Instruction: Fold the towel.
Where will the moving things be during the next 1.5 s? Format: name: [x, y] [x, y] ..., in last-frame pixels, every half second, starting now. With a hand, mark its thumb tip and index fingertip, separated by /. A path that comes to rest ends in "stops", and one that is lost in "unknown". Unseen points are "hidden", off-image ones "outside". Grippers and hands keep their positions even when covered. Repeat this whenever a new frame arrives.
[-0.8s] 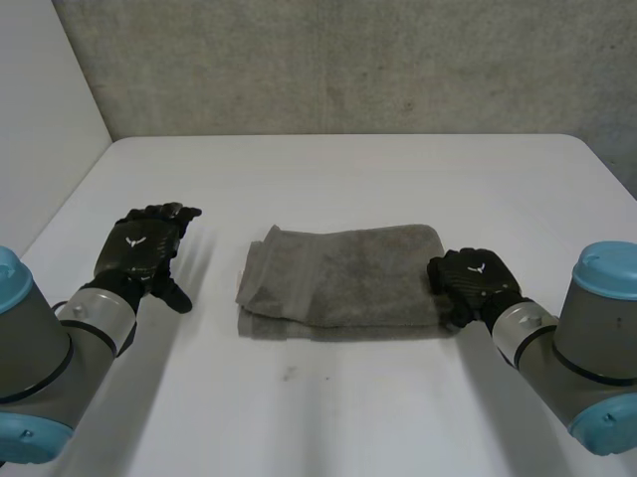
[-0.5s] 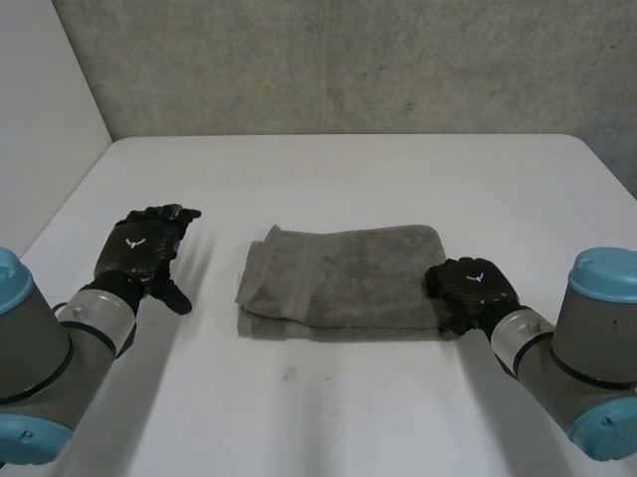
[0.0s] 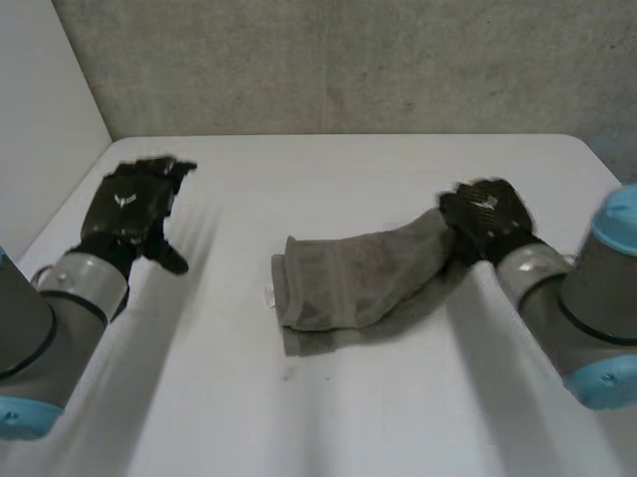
gray towel: [364, 283] [336, 286] [334, 292] [337, 294]
left robot hand: [183, 268]/[194, 166] [214, 225]/[225, 119] [301, 289]/[312, 199] [290, 299]/[298, 209]
right robot hand: [455, 250]/[445, 217] [335, 282]/[303, 233] [394, 289]/[366, 210] [388, 287]/[354, 211]

